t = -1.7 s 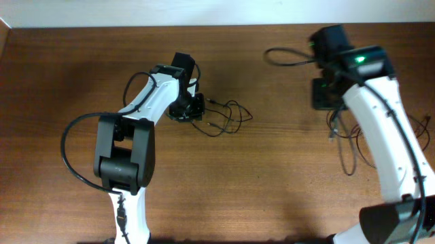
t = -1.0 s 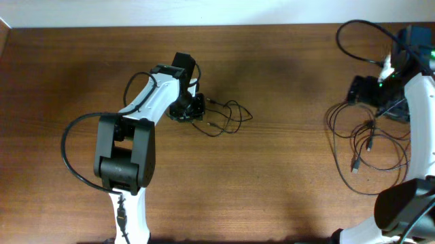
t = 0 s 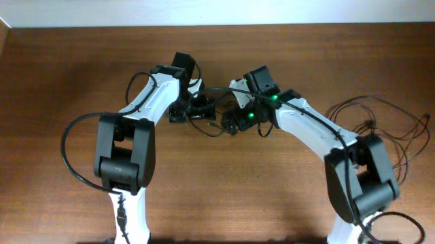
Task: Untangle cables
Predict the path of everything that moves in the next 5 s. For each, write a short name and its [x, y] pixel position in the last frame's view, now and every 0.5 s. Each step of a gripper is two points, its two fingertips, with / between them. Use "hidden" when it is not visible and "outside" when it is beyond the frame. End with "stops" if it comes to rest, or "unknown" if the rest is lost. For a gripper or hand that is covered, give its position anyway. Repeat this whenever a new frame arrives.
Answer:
short thin black cable: [223, 118] [260, 118] [298, 119] [329, 123] [338, 136] [347, 135] stops
robot's right gripper: [223, 124]/[245, 111] [234, 120]/[234, 119] [267, 103]/[268, 103] [315, 102]/[352, 104] [308, 124]/[341, 126] [339, 133]/[371, 145] [345, 106]/[378, 121] stops

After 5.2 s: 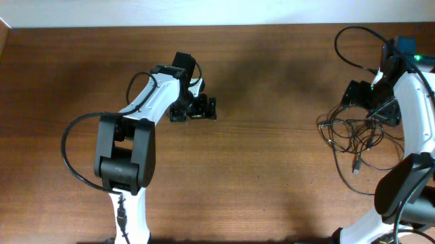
robot's left gripper: [188, 121]/[216, 118] [188, 121]/[216, 118] [188, 121]/[216, 118] [189, 121]/[216, 118] [189, 121]/[216, 118] [189, 121]/[216, 118] [189, 121]/[216, 118] [189, 121]/[216, 119] [189, 121]/[216, 118] [189, 121]/[216, 118] [196, 104]/[226, 105]
robot's right gripper: [345, 106]/[378, 121] [345, 106]/[378, 121] [369, 91]/[408, 110] [390, 98]/[434, 120] [388, 149]/outside [356, 163]/[399, 173] [351, 139]/[395, 136] [316, 146]/[350, 147] stops

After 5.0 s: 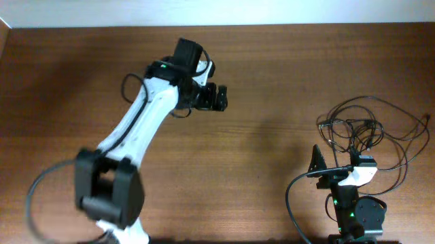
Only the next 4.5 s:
robot's left gripper: [196, 104]/[226, 105] [172, 81]/[209, 85] [180, 103]/[210, 110] [173, 128]/[202, 135] [157, 154]/[186, 159] [145, 165]/[176, 166] [127, 150]/[163, 152] [124, 148]/[161, 150] stops

